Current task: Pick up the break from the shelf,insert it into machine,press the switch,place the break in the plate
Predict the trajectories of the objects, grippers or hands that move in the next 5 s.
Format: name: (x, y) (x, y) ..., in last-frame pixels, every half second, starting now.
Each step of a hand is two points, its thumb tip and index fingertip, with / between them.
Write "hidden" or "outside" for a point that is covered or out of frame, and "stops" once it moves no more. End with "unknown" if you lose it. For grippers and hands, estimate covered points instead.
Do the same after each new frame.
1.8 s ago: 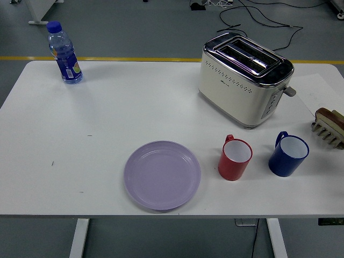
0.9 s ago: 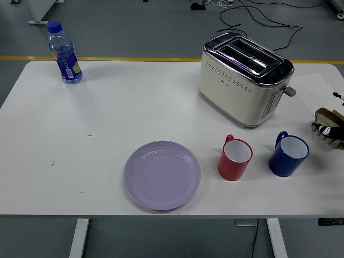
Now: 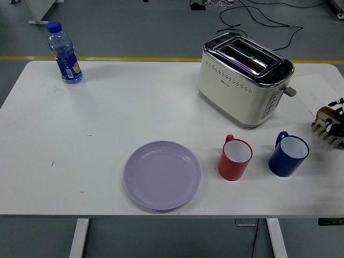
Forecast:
slice of bread: (331, 125) (332, 122) (338, 107) (339, 63) (310, 21) (269, 14) (251, 27) (249, 37) (249, 41) (250, 44) (250, 45)
white and black robot hand: (327, 120)/(329, 105) (333, 117)/(336, 103) outside outside (296, 0)/(297, 0) (273, 1)/(275, 0) (253, 11)/(255, 2) (249, 21)/(249, 7) (249, 25)/(248, 10) (250, 29)/(250, 14) (247, 36)/(249, 15)

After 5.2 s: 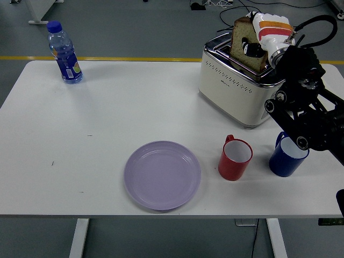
slice of bread: (249, 46) (242, 57) (242, 57) (242, 57) (242, 57) (242, 57) (242, 58) (241, 63) (241, 64) (242, 57) (242, 57)
gray toaster lever: hidden hidden (290, 92) (290, 92) (290, 92) (290, 92) (289, 93) (286, 98) (286, 98) (290, 92) (290, 92)
white and black robot hand: (244, 39)/(247, 16) (248, 39)/(261, 2) (272, 30)/(290, 7) (301, 40)/(314, 31) (302, 74)/(312, 62) (286, 96)/(293, 87) (282, 100)/(288, 92) (282, 104)/(288, 97) (287, 105)/(293, 99) (302, 95)/(313, 86) (301, 64)/(323, 45)

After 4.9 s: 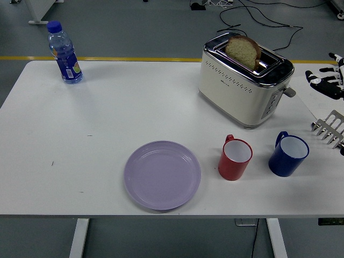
slice of bread: (242, 57) (242, 57) (242, 57) (242, 57) (242, 57) (242, 57) (242, 57) (242, 57) (241, 48) (251, 20) (245, 5)
white and black robot hand: (307, 73)/(329, 54) (275, 39)/(294, 15) (239, 35)/(251, 9) (225, 46)/(234, 18) (227, 54)/(235, 27) (233, 53)/(241, 32) (236, 55)/(243, 35) (239, 51)/(243, 35) (240, 40)/(241, 27) (251, 11)/(252, 8) (249, 0)/(252, 0)

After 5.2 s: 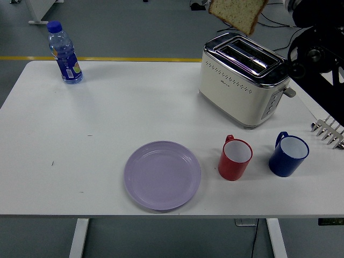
slice of bread: (239, 2) (179, 75) (156, 162) (152, 170) (153, 170) (152, 170) (153, 169) (155, 172) stops
white and black robot hand: (245, 0)/(248, 0) (183, 53)/(186, 35) (156, 142)/(160, 124) (153, 150)/(158, 133) (156, 151)/(160, 134) (154, 153)/(156, 136) (151, 147)/(144, 128) (138, 124)/(130, 96) (208, 24)/(213, 18) (296, 0)/(309, 0) outside

